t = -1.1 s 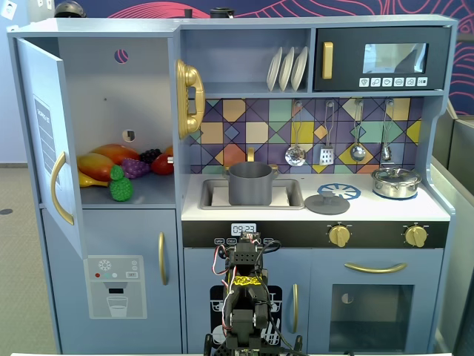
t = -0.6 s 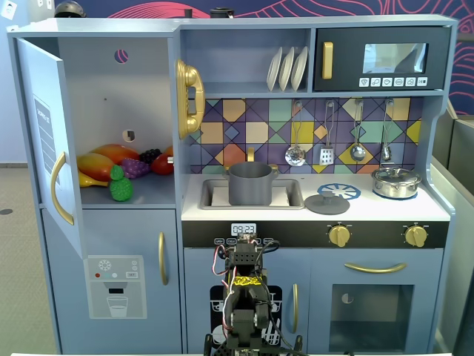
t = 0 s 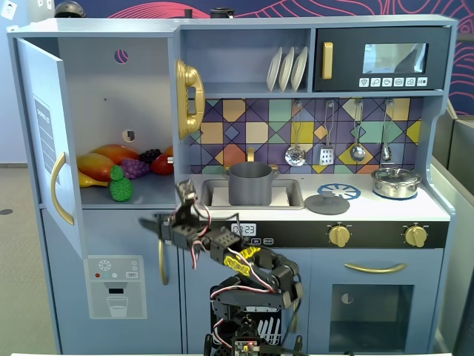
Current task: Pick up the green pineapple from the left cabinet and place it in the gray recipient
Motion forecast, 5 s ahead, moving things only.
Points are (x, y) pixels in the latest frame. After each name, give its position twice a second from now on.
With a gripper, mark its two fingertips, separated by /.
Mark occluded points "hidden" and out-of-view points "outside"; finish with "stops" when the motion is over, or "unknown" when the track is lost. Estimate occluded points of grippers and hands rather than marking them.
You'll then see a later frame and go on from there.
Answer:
green toy pineapple: (120, 185) (120, 185) (120, 185) (116, 182) (120, 173) (171, 153) (222, 133) hidden hidden hidden hidden
black robot gripper: (139, 221)/(153, 215) (121, 206)/(145, 195) (114, 195)/(140, 185) (109, 189)/(131, 181) (114, 183)/(132, 176) (164, 163)/(182, 159) (213, 142)/(232, 141) (234, 149)/(255, 149) (237, 154)/(260, 154) (239, 180)/(257, 180) (240, 224)/(251, 224)

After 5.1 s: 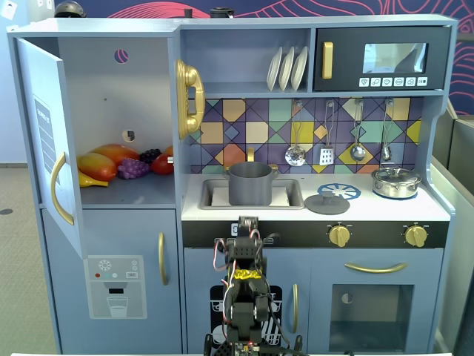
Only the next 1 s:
black robot gripper: (241, 233)/(250, 233) (242, 243)/(247, 243) (242, 242)/(247, 242)

